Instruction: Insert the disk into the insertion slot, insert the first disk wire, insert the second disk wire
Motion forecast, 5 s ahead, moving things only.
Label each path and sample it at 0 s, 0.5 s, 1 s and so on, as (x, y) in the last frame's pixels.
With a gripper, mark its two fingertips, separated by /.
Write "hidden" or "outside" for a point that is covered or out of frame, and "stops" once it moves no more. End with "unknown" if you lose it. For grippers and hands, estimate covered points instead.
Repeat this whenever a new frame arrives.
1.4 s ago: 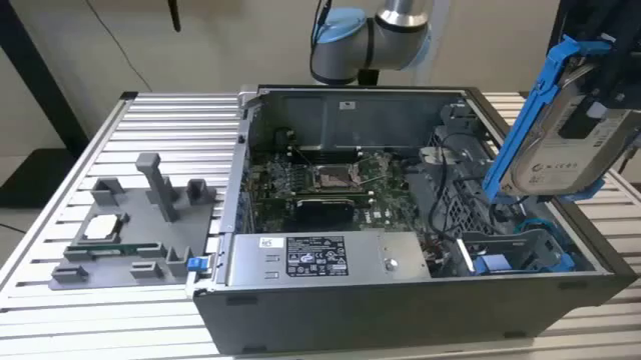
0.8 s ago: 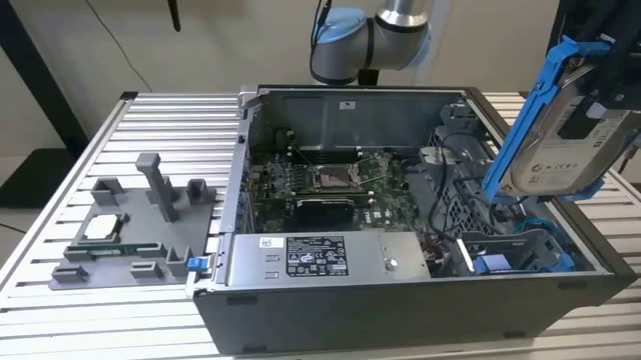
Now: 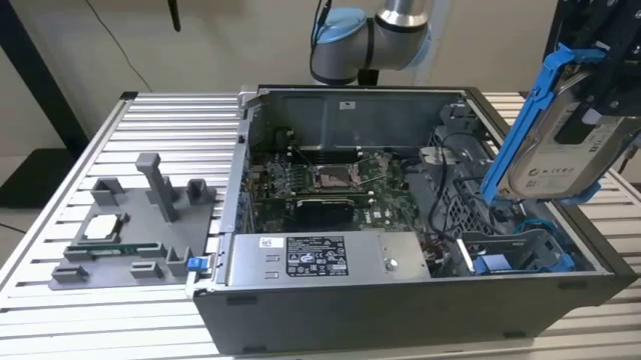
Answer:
hard disk in blue caddy: (561, 133) (560, 134) (559, 135) (559, 137) (557, 139) (555, 142) (553, 146) (550, 150) (547, 155) (544, 159) (542, 161)
gripper: (558, 131)/(558, 131) (556, 133)/(556, 133) (556, 133)/(556, 133) (555, 135)/(555, 135) (553, 137)/(553, 137) (552, 140)/(552, 140) (549, 144)/(549, 144) (546, 149)/(546, 149) (544, 154)/(544, 154) (542, 158)/(542, 158) (540, 161)/(540, 161)

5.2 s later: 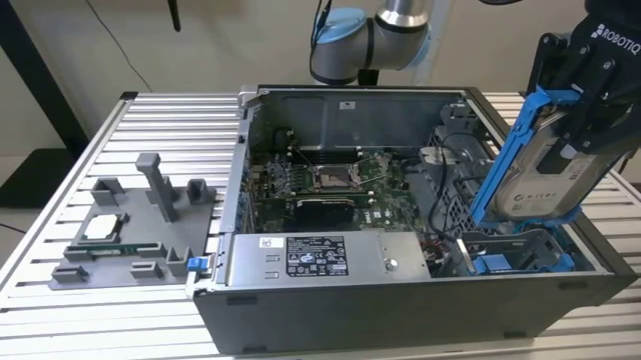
hard disk in blue caddy: (542, 162) (541, 164) (539, 166) (537, 169) (535, 173) (533, 178) (531, 183) (529, 188) (526, 193) (525, 198) (523, 203)
gripper: (540, 162)/(540, 162) (539, 164)/(539, 164) (538, 164)/(538, 164) (537, 167)/(537, 167) (535, 172)/(535, 172) (535, 178)/(535, 178) (535, 184)/(535, 184) (533, 188)/(533, 188) (532, 192)/(532, 192) (530, 198)/(530, 198) (526, 204)/(526, 204)

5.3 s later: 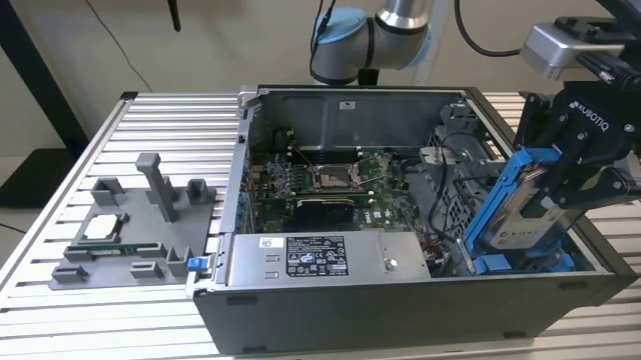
hard disk in blue caddy: (522, 206) (520, 209) (519, 212) (518, 214) (515, 222) (507, 240) (497, 264) stops
gripper: (524, 207)/(524, 207) (520, 213)/(520, 213) (520, 214)/(520, 214) (520, 214)/(520, 214) (520, 214)/(520, 214) (507, 177)/(551, 240) (510, 172)/(555, 235) (513, 165)/(560, 229) (516, 162)/(563, 225) stops

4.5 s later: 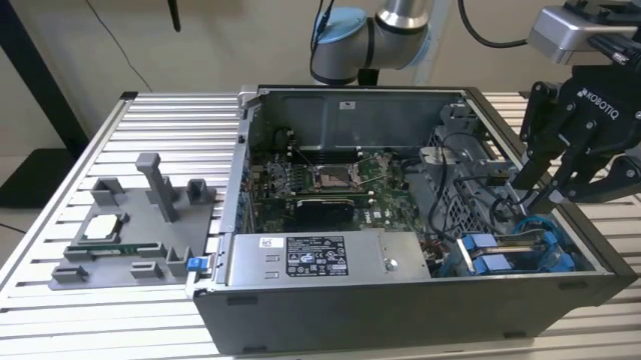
gripper: (516, 161)/(563, 225) (515, 160)/(562, 223) (512, 156)/(558, 217) (510, 152)/(555, 212) (508, 148)/(553, 207) (507, 144)/(550, 201) (503, 141)/(545, 196) (498, 140)/(537, 192) (493, 141)/(530, 193) (491, 142)/(528, 194) (487, 145)/(523, 197)

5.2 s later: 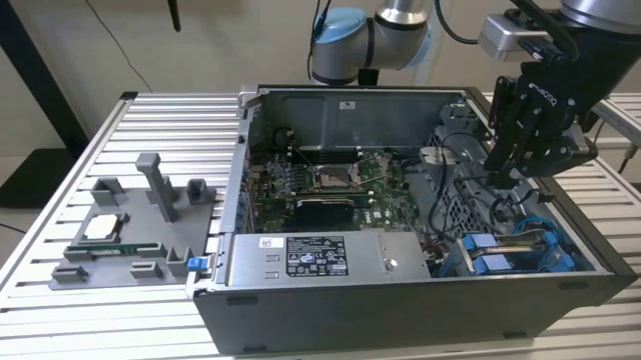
black disk cable: (474, 181) (474, 181) (474, 181) (474, 181) (474, 181) (474, 182) (476, 184) (478, 187) (481, 191) (484, 196) (487, 199)
gripper: (486, 146)/(521, 198) (496, 178)/(496, 178) (496, 178)/(496, 178) (496, 178)/(496, 178) (496, 179)/(496, 179) (497, 182)/(497, 182) (500, 186)/(500, 186) (504, 192)/(504, 192) (510, 202)/(510, 202) (516, 211)/(516, 211) (520, 217)/(520, 217)

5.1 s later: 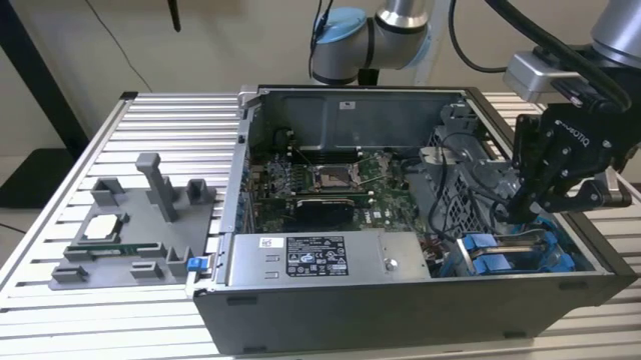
gripper: (520, 217)/(520, 217) (521, 217)/(521, 217) (521, 218)/(521, 218) (522, 220)/(522, 220) (525, 228)/(525, 228) (525, 229)/(525, 229) (525, 231)/(525, 231) (523, 229)/(523, 229) (528, 228)/(528, 228) (532, 227)/(532, 227) (534, 227)/(534, 227)

